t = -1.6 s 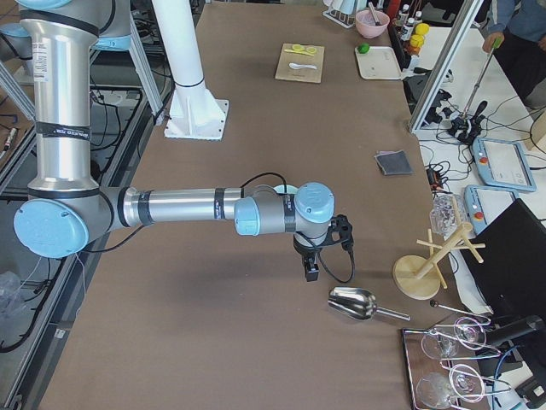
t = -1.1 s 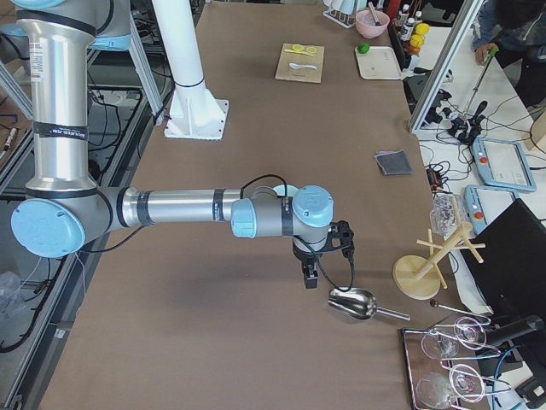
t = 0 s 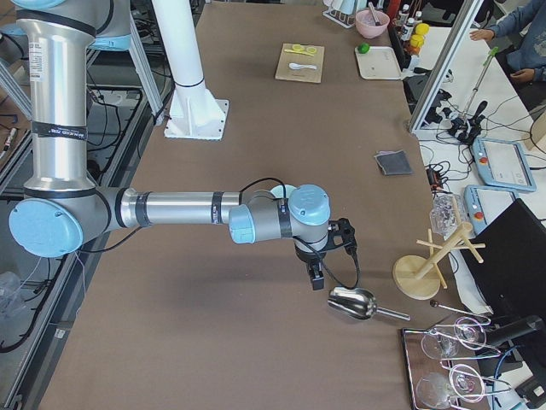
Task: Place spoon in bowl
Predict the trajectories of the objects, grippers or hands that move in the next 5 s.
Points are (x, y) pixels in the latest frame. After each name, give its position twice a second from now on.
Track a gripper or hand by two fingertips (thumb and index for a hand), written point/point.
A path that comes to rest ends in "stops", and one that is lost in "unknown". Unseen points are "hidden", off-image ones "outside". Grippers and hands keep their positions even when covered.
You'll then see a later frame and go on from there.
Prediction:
mint green bowl: (285, 197) (285, 197) (285, 197) (285, 197) (285, 197) (285, 197) (285, 200) (284, 202) (283, 197) (282, 189) (283, 171)
left gripper: (318, 290)/(317, 285) (318, 291)/(317, 287) (318, 292)/(317, 288) (317, 289)/(317, 284) (317, 280)/(317, 276) (317, 272)/(316, 267) (311, 256)/(310, 251) (305, 240)/(304, 235) (301, 225)/(300, 221) (299, 212)/(298, 207) (295, 190)/(294, 185)
right gripper: outside outside outside outside outside outside outside (306, 14)/(306, 10) (306, 22)/(306, 19) (307, 37)/(307, 33) (308, 49)/(308, 46)
hand on the left: (477, 39)/(470, 34) (476, 38)/(469, 34) (475, 37)/(468, 33) (477, 37)/(469, 34) (482, 38)/(473, 34) (487, 40)/(478, 35) (499, 55)/(491, 54) (511, 70)/(504, 72) (520, 58)/(513, 60) (526, 28)/(519, 28) (529, 13)/(525, 10)
hand on the right: (514, 73)/(511, 78) (514, 78)/(511, 83) (514, 82)/(512, 87) (514, 85)/(512, 90) (516, 86)/(513, 91) (518, 86)/(514, 91) (519, 85)/(515, 90) (519, 84)/(515, 89) outside outside outside

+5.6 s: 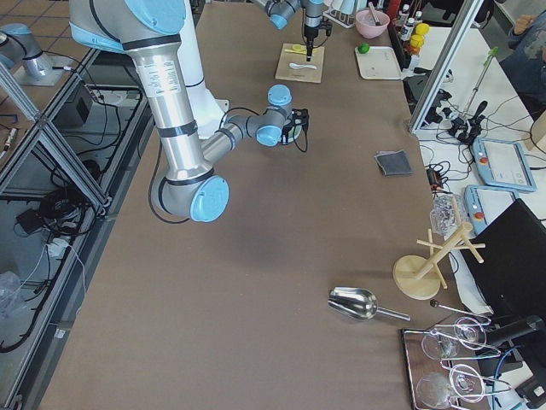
mint green bowl: (287, 132) (278, 117) hidden hidden hidden hidden hidden hidden hidden (276, 114) (276, 114)
white spoon: (302, 66) (302, 66) hidden hidden hidden hidden hidden hidden hidden (285, 111) (285, 111)
left gripper: (286, 144)/(286, 140) (276, 129)/(276, 125) (280, 133)/(281, 128) (286, 138)/(286, 134) (292, 143)/(292, 139) (295, 147)/(295, 143) (298, 152)/(297, 148) (305, 192)/(304, 188) (312, 233)/(311, 229) (315, 262)/(314, 257) (314, 276)/(313, 272)
right gripper: (309, 61)/(309, 58) (306, 67)/(306, 64) (304, 73)/(304, 70) (301, 79)/(301, 76) (298, 85)/(298, 82) (293, 89)/(293, 86) (287, 94)/(287, 90) (294, 61)/(294, 57) (302, 26)/(302, 23) (306, 9)/(306, 5) outside
hand on the left: (526, 23)/(532, 16) (520, 26)/(526, 20) (504, 33)/(506, 31) (490, 42)/(486, 43) (475, 50)/(467, 54) stops
hand on the right: (543, 51)/(543, 58) (526, 13)/(529, 4) outside outside outside outside outside outside outside outside outside

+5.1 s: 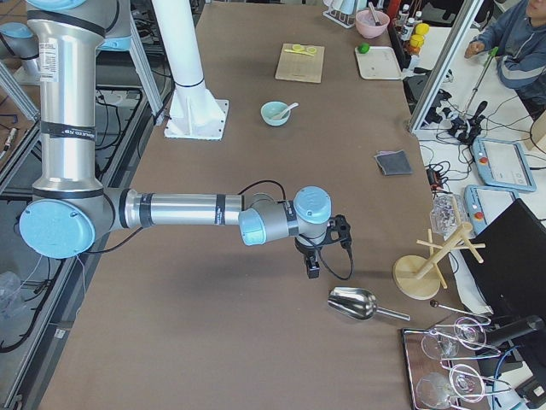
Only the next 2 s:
left gripper: (314, 278)/(313, 274) (309, 283)/(308, 278) (305, 287)/(304, 283) (299, 288)/(299, 284) (294, 289)/(294, 284)
hand on the left: (475, 52)/(467, 57) (476, 52)/(467, 57) (477, 52)/(468, 57) (480, 53)/(473, 59) (483, 54)/(478, 62)

